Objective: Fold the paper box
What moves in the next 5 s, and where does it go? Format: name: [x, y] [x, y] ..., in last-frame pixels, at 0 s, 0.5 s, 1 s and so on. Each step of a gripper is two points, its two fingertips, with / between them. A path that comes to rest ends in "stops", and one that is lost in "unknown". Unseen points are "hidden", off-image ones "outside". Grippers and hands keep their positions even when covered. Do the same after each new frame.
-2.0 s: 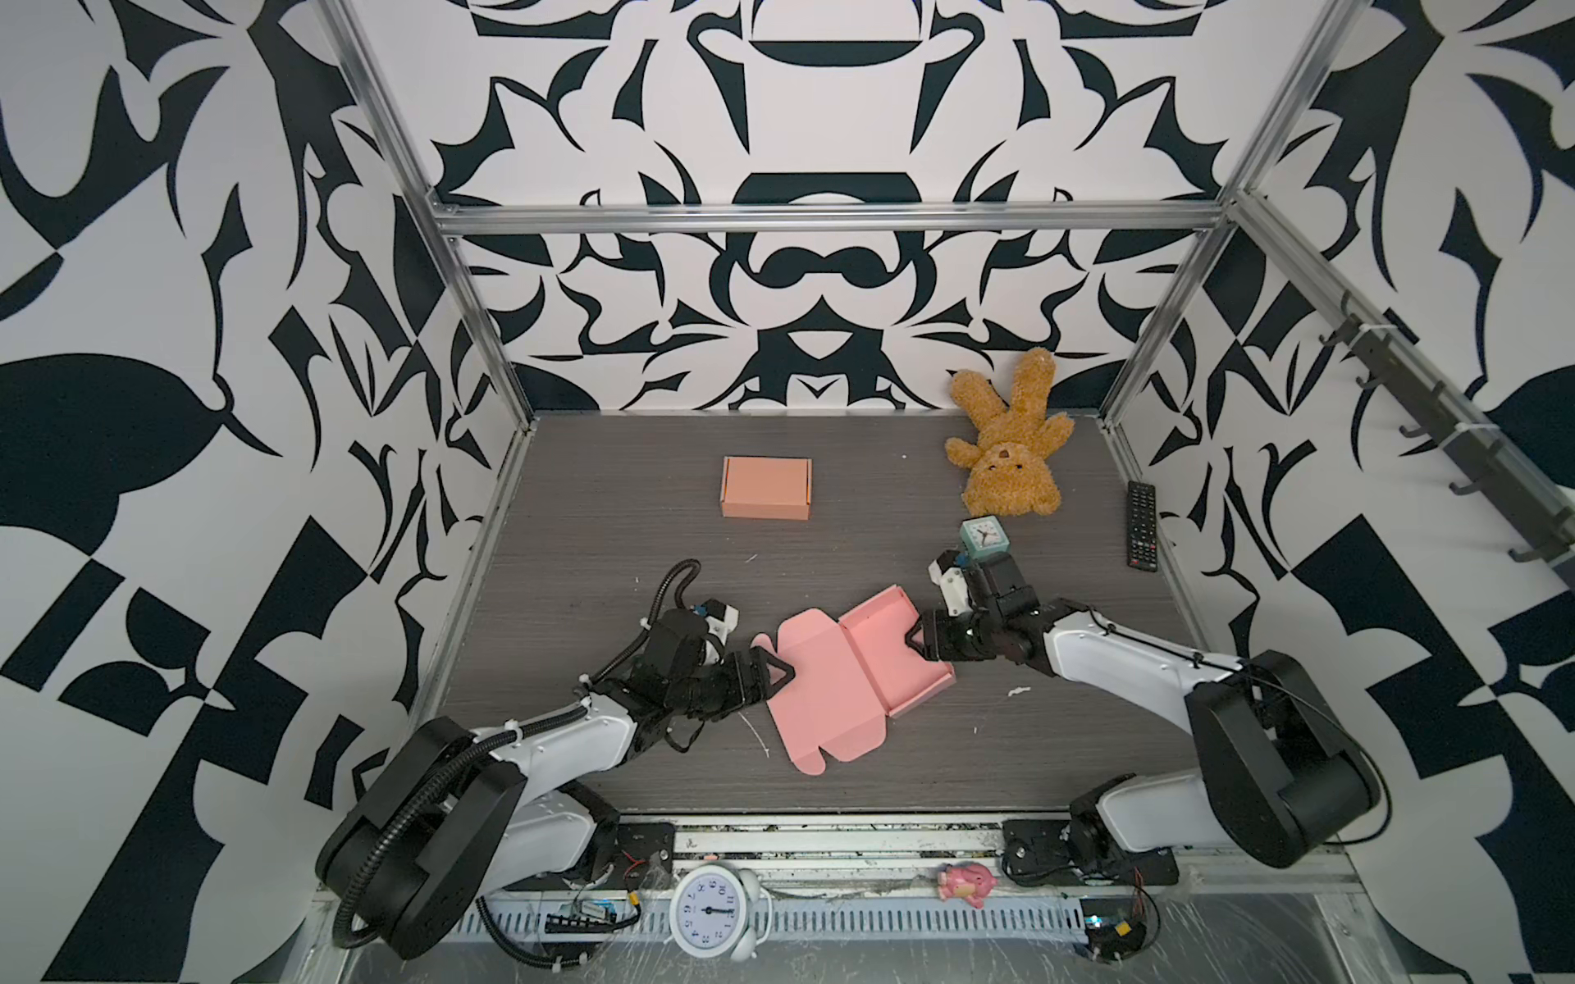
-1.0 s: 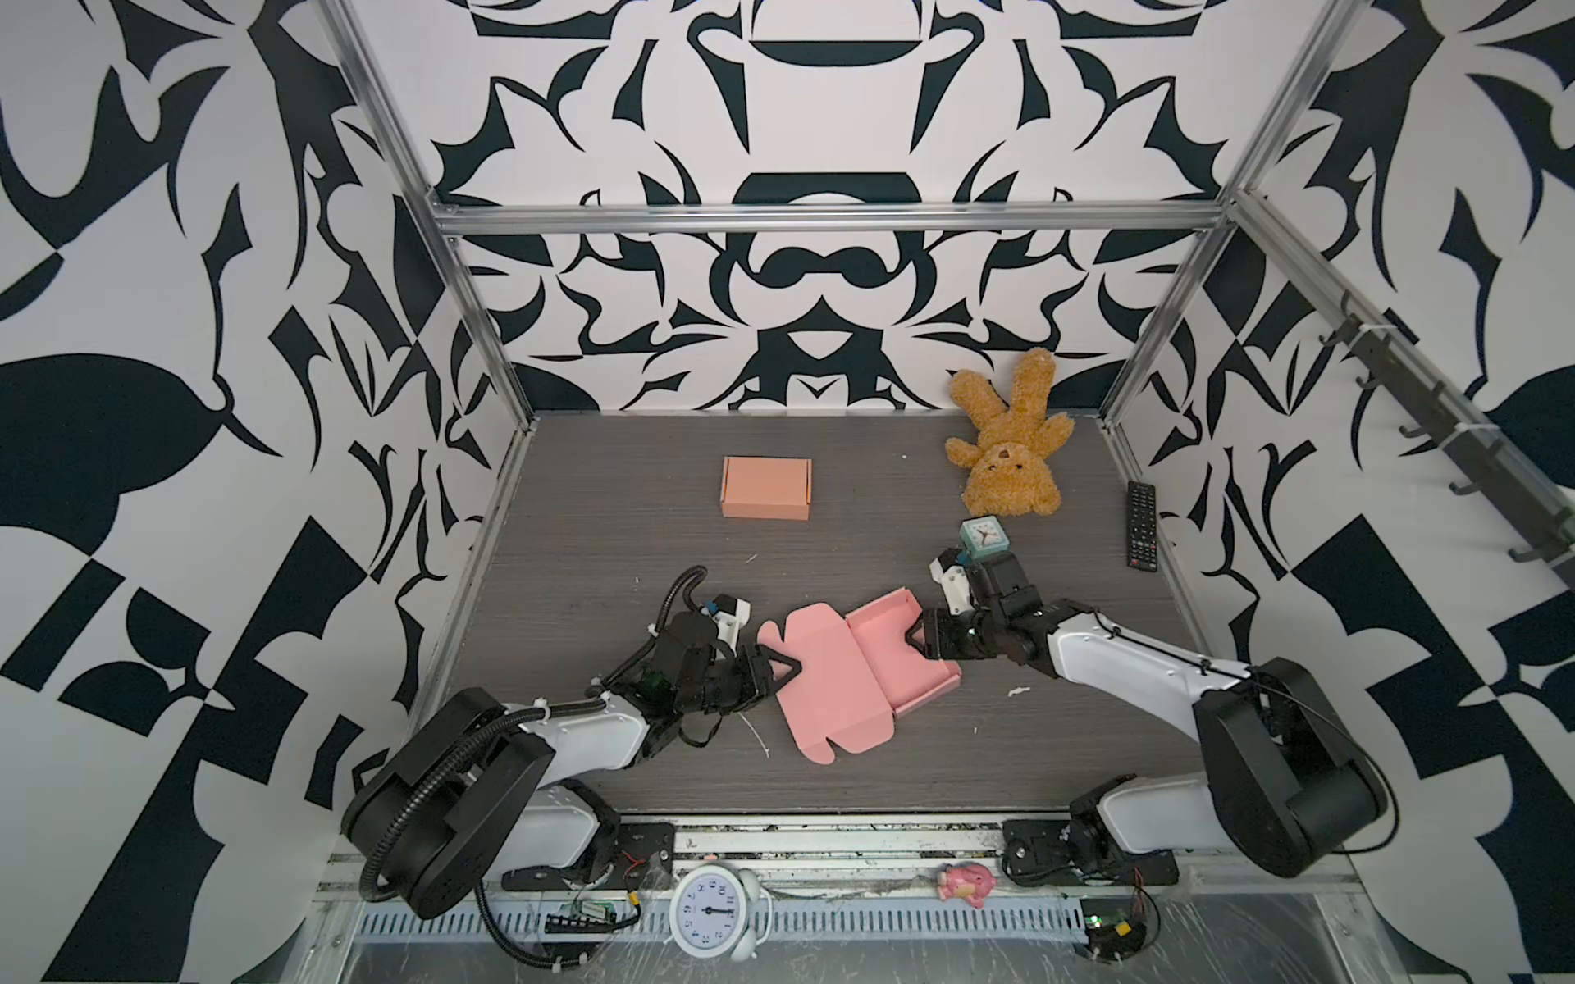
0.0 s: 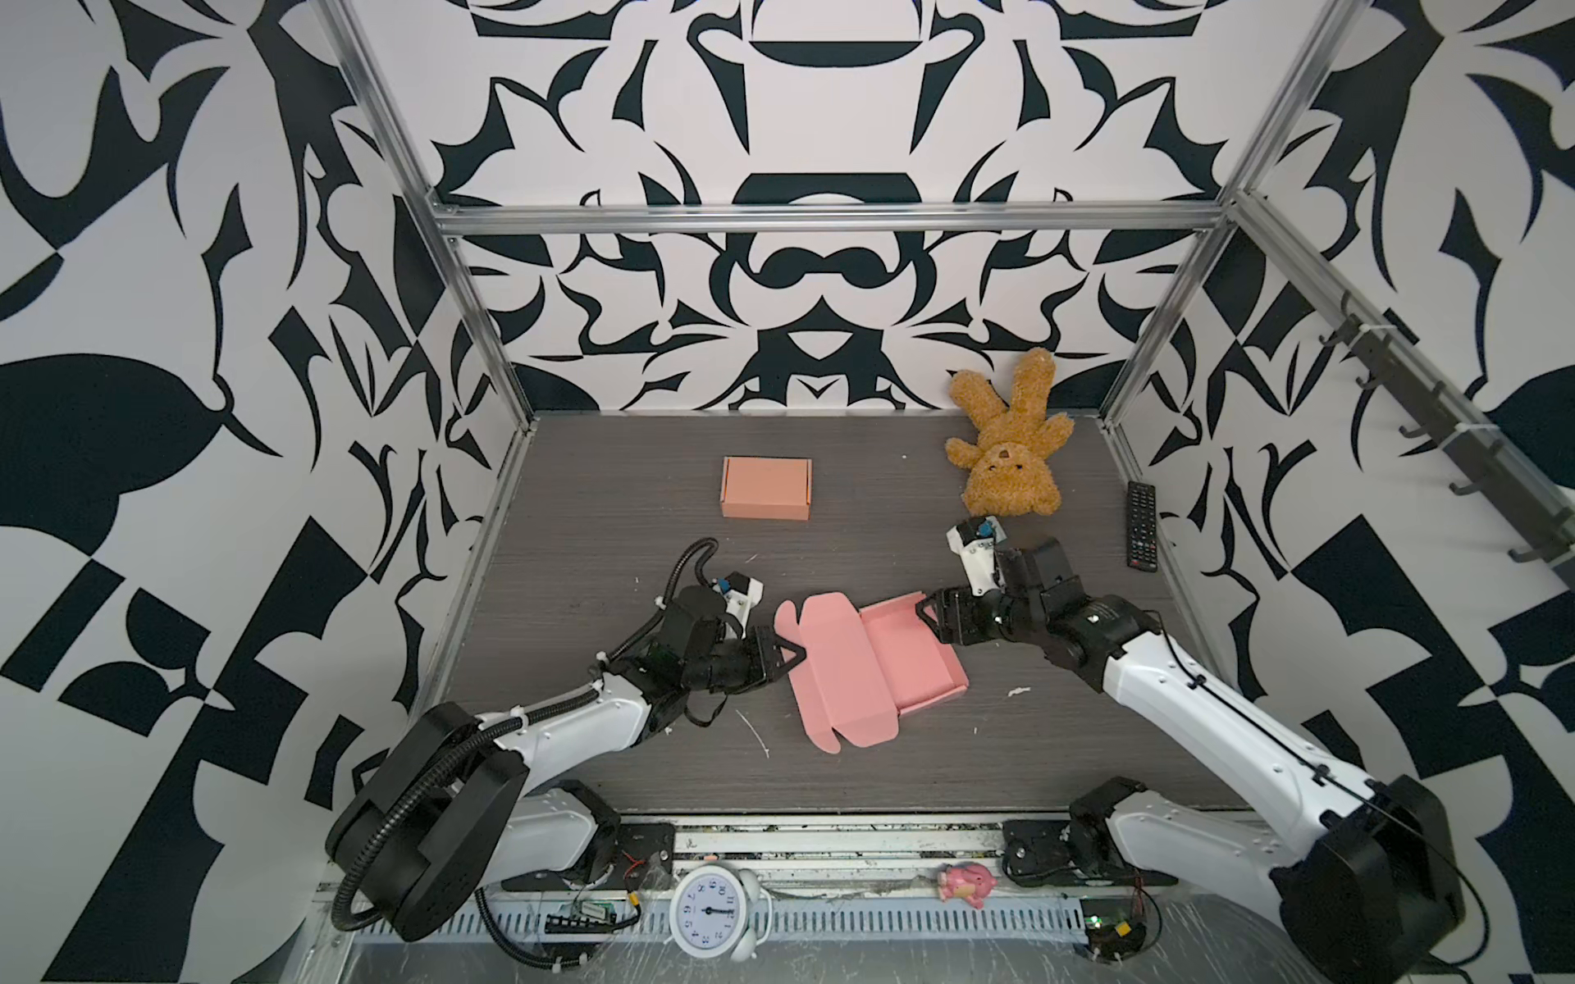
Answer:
pink paper box: [869, 667] [856, 659] [847, 664] [842, 672] [836, 678] [827, 686] [823, 686] [820, 686] [820, 664] [830, 655] [833, 649]
robot's left gripper: [800, 655]/[805, 653] [803, 626]/[809, 626] [809, 622]/[814, 624] [804, 629]/[809, 631] [802, 626]/[806, 628] [798, 622]/[802, 624] [795, 620]/[799, 622] [791, 616]/[796, 619] [757, 605]/[802, 622] [750, 609]/[793, 616] [764, 627]/[792, 632]
robot's right gripper: [917, 609]/[954, 602] [859, 585]/[888, 557] [839, 594]/[853, 549] [834, 614]/[843, 575] [831, 612]/[836, 586] [829, 619]/[834, 594] [827, 623]/[833, 599] [830, 613]/[831, 608] [851, 605]/[851, 604] [870, 602]/[870, 601] [878, 594]/[879, 593]

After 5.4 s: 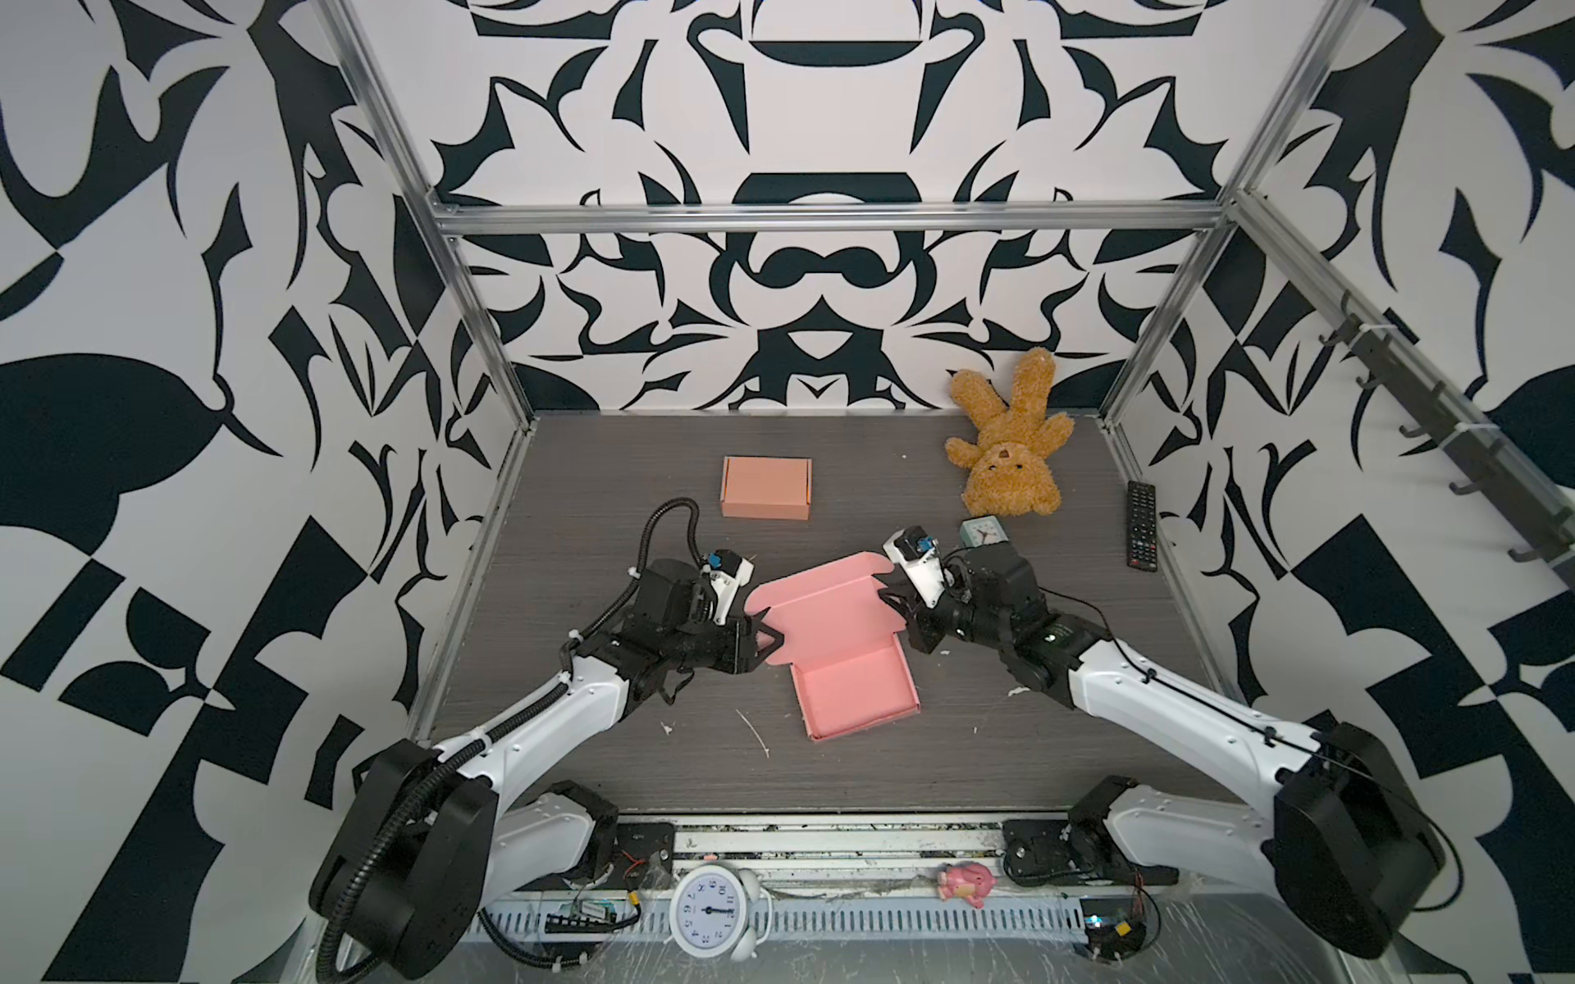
pink paper box: [834, 645] [837, 645] [839, 647] [839, 647] [839, 647] [835, 621] [833, 595] [838, 593] [845, 601] stops
robot's left gripper: [764, 636]/[783, 639] [767, 634]/[773, 636] [773, 642]/[775, 643] [773, 643]/[775, 643] [773, 642]/[774, 643] [769, 613]/[771, 614] [778, 582]/[780, 583] [788, 576]/[790, 577] [795, 584]/[797, 584] stops

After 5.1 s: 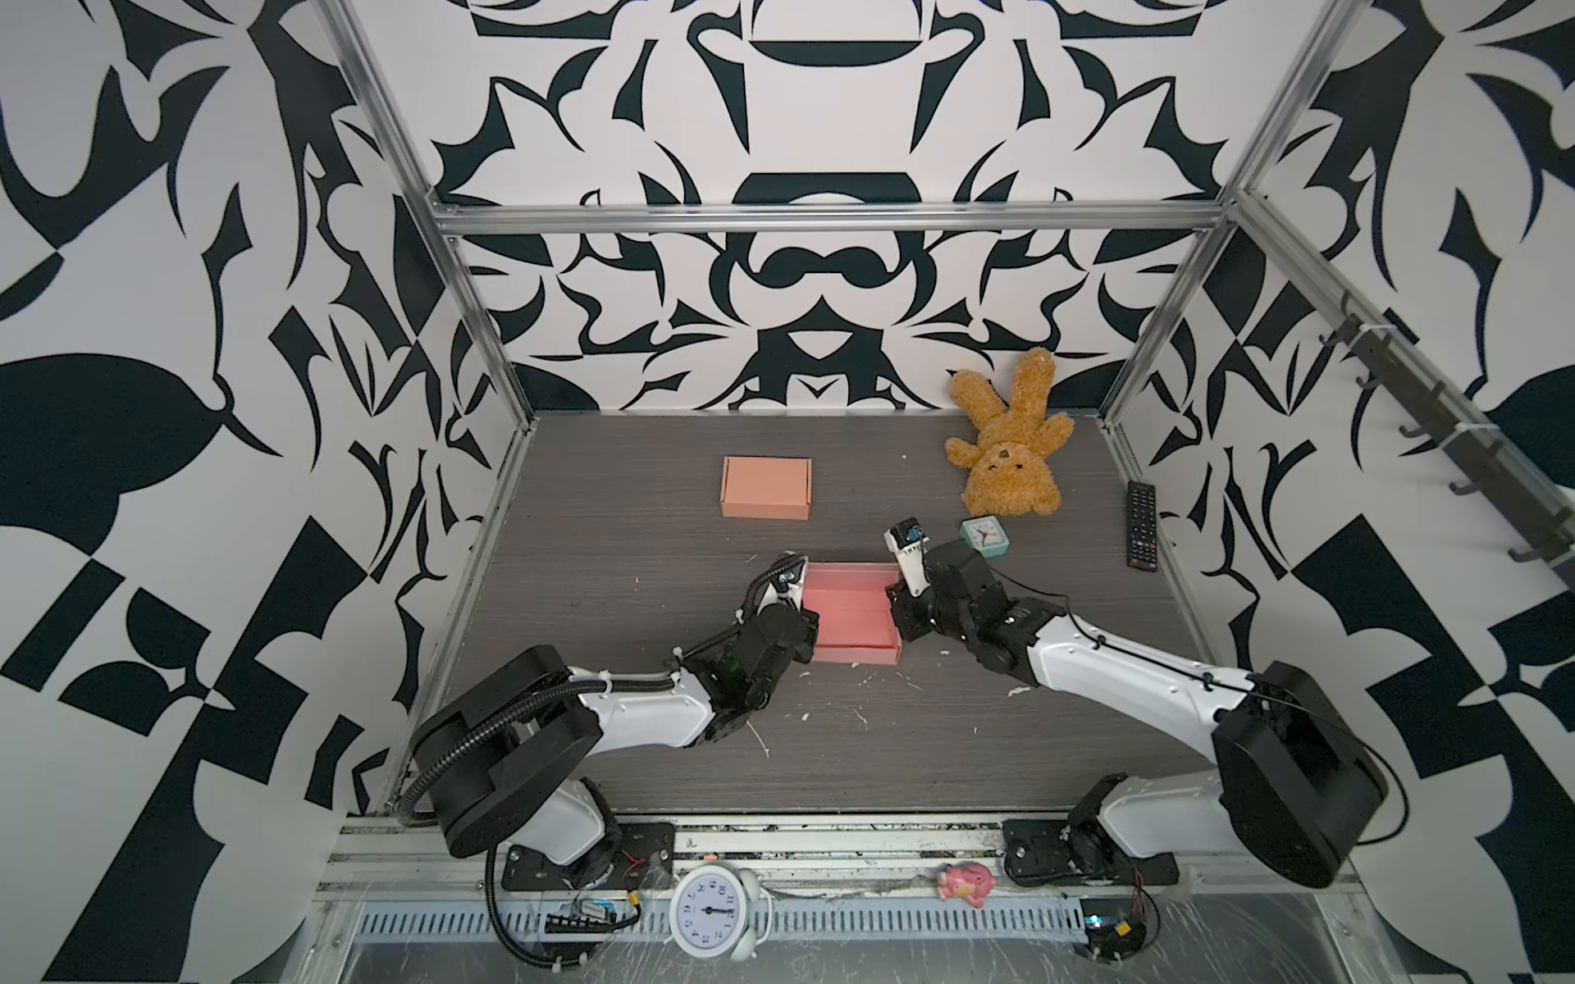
robot's left gripper: [799, 592]/[801, 593] [799, 610]/[801, 611] [799, 620]/[801, 621] [800, 625]/[803, 626] [801, 633]/[805, 634] [799, 634]/[814, 640] [776, 648]/[831, 676] [775, 655]/[832, 696] [777, 619]/[838, 650] [768, 613]/[826, 621] [773, 623]/[828, 627]
robot's right gripper: [886, 592]/[894, 588] [886, 604]/[894, 600] [884, 616]/[898, 608] [884, 630]/[914, 614] [888, 637]/[920, 618] [891, 635]/[923, 613] [889, 630]/[922, 610] [887, 620]/[924, 605] [888, 608]/[928, 598] [888, 620]/[929, 612] [888, 634]/[928, 626]

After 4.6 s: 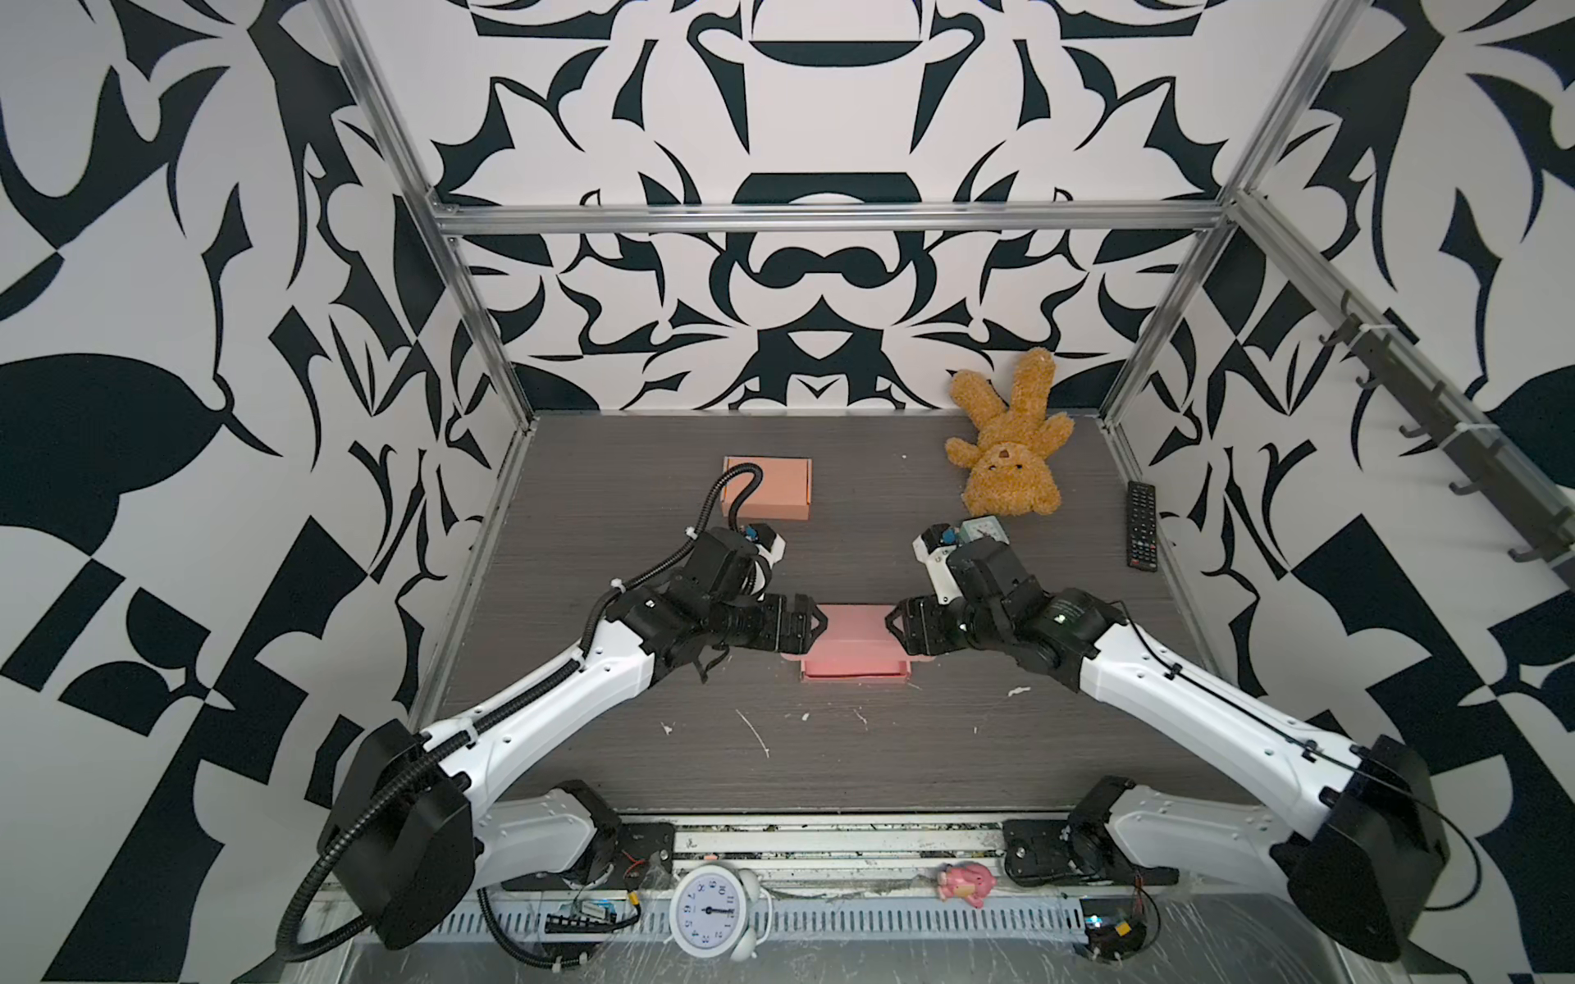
robot's left gripper: [768, 617]/[824, 623] [773, 623]/[829, 627] [774, 630]/[828, 632] [772, 637]/[827, 639] [776, 642]/[826, 642] [776, 651]/[824, 651] [777, 657]/[822, 656] stops
robot's right gripper: [887, 622]/[928, 614] [887, 634]/[928, 626] [888, 640]/[928, 633] [887, 645]/[927, 637] [886, 648]/[926, 641] [886, 655]/[925, 648] [884, 659]/[923, 652] [884, 662]/[922, 655] [883, 664]/[921, 657] [886, 663]/[924, 656] [896, 663]/[935, 656]

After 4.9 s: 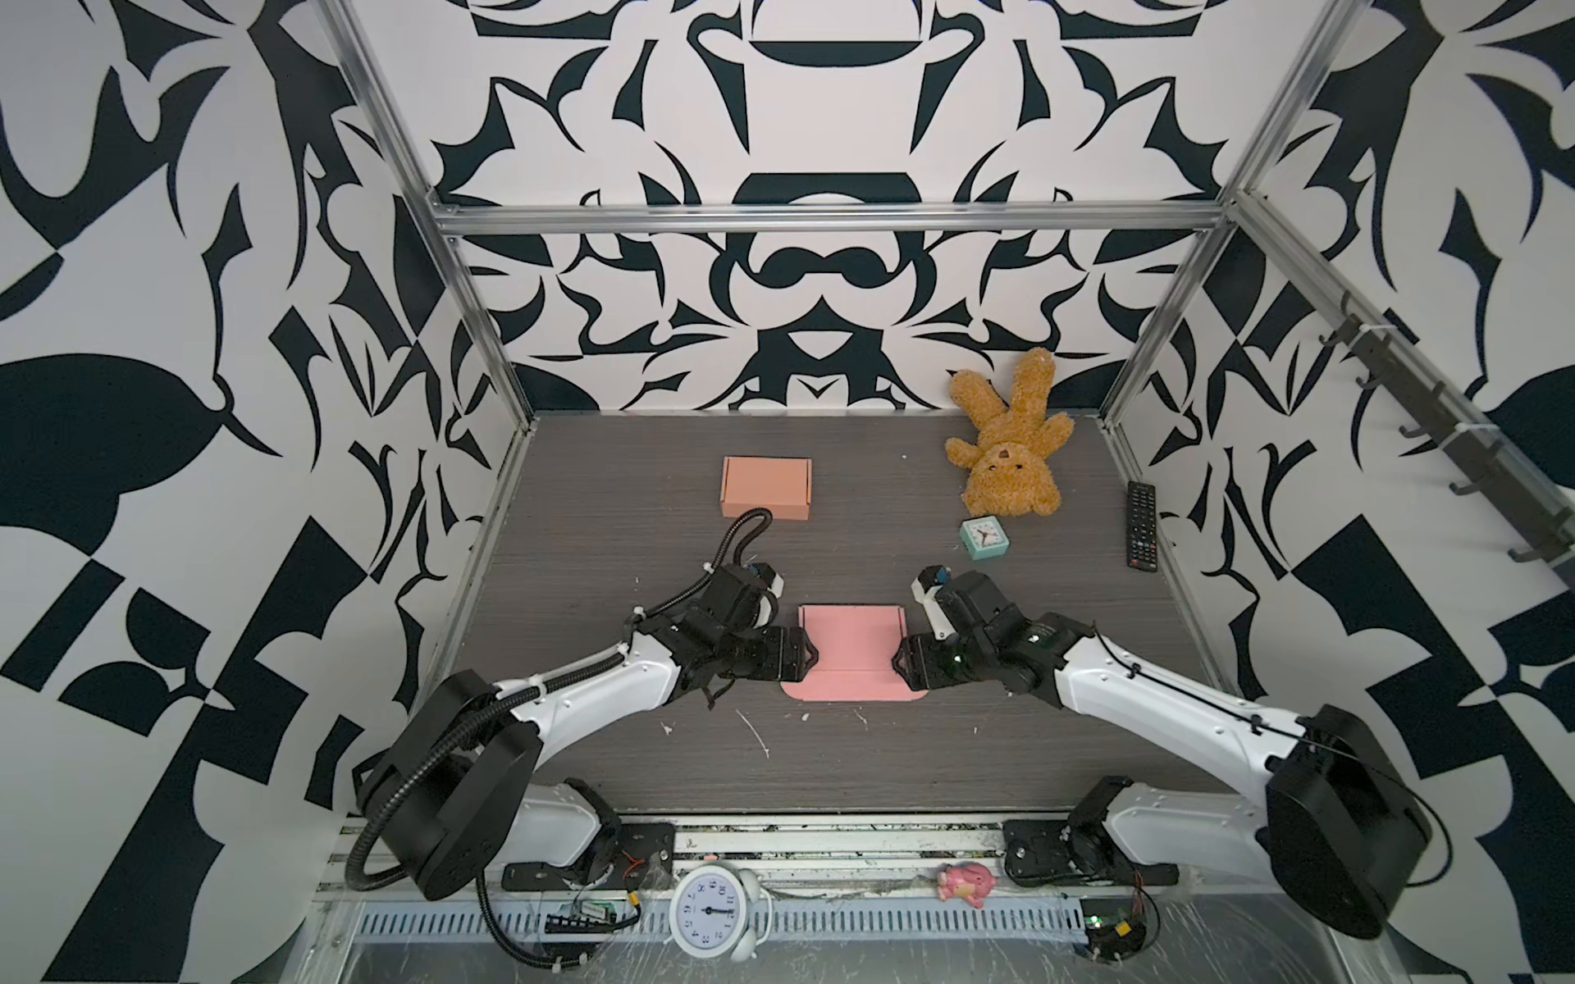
robot's left gripper: [772, 656]/[817, 658] [788, 676]/[834, 686] [791, 679]/[837, 688] [797, 681]/[842, 690] [802, 688]/[847, 697] [803, 691]/[843, 698] [801, 694]/[838, 700] [800, 691]/[837, 698] [798, 626]/[840, 632] [827, 590]/[867, 595] [826, 606]/[863, 612]
robot's right gripper: [894, 664]/[932, 657] [898, 676]/[935, 671] [886, 688]/[923, 682] [875, 693]/[911, 687] [872, 698]/[908, 691] [877, 699]/[912, 693] stops

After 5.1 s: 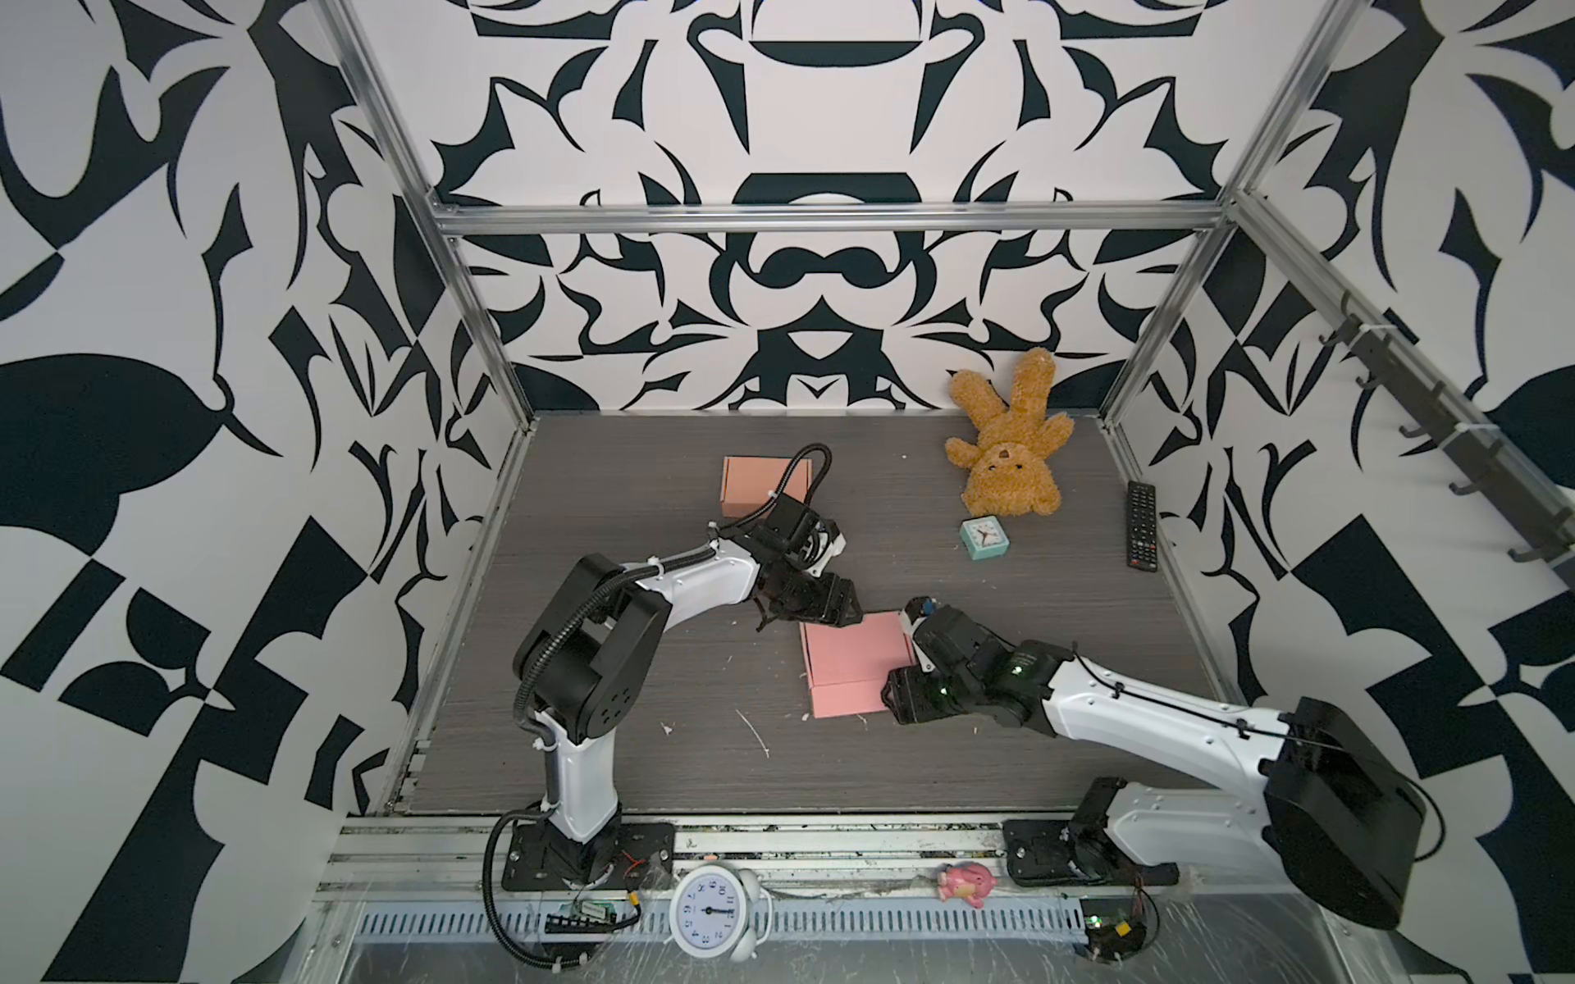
pink paper box: [859, 664] [854, 672] [847, 676] [834, 674] stops
robot's left gripper: [823, 613]/[860, 618] [809, 635]/[844, 640] [803, 654]/[837, 658] [793, 672]/[827, 676] [786, 683]/[820, 685] [785, 685]/[819, 687] [775, 680]/[811, 679] [778, 651]/[812, 647] stops
robot's right gripper: [884, 697]/[923, 690] [885, 698]/[925, 690] [885, 700]/[926, 691] [878, 689]/[919, 678] [866, 675]/[906, 664] [862, 674]/[901, 663] [879, 659]/[903, 654] [875, 645]/[885, 643] [862, 633]/[869, 632] stops

